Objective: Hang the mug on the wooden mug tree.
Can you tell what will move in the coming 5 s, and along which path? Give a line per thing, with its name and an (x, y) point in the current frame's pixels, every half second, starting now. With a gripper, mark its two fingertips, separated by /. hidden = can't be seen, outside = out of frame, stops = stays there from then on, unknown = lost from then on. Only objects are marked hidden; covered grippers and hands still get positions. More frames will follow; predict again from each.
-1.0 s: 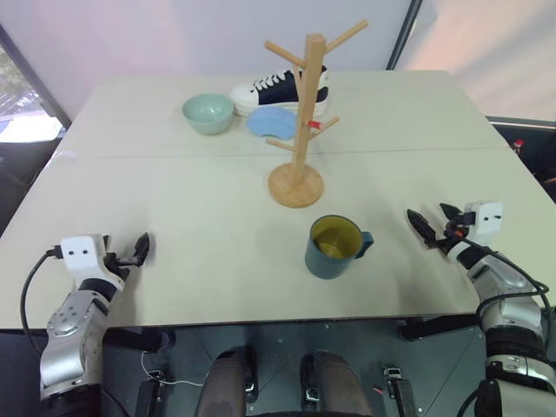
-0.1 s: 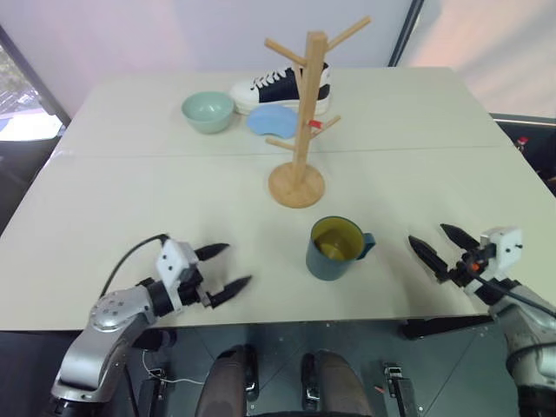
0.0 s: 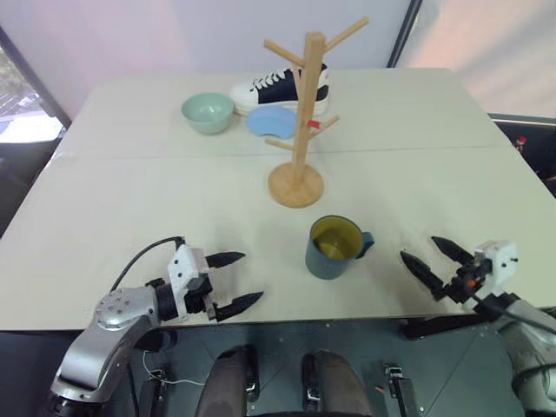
teal mug with yellow interior: (337, 248) (337, 248) (337, 248) (336, 248) (346, 251) (326, 203) (313, 174) (308, 158) (305, 154) stops
left gripper: (246, 255)/(264, 292) (260, 255)/(275, 297) (260, 255)/(275, 298) (260, 251)/(276, 293) (259, 247)/(276, 288) (242, 221)/(262, 258) (234, 201)/(258, 237) (235, 194)/(260, 230) (224, 191)/(251, 222) (195, 188)/(226, 208) (177, 186)/(211, 199)
right gripper: (400, 252)/(431, 236) (369, 256)/(400, 237) (360, 256)/(389, 235) (351, 253)/(377, 229) (361, 244)/(370, 235) (340, 180)/(344, 173) (325, 146)/(329, 141) (319, 131)/(323, 125) (325, 134)/(334, 127) (349, 155)/(372, 142) (364, 168)/(394, 151)

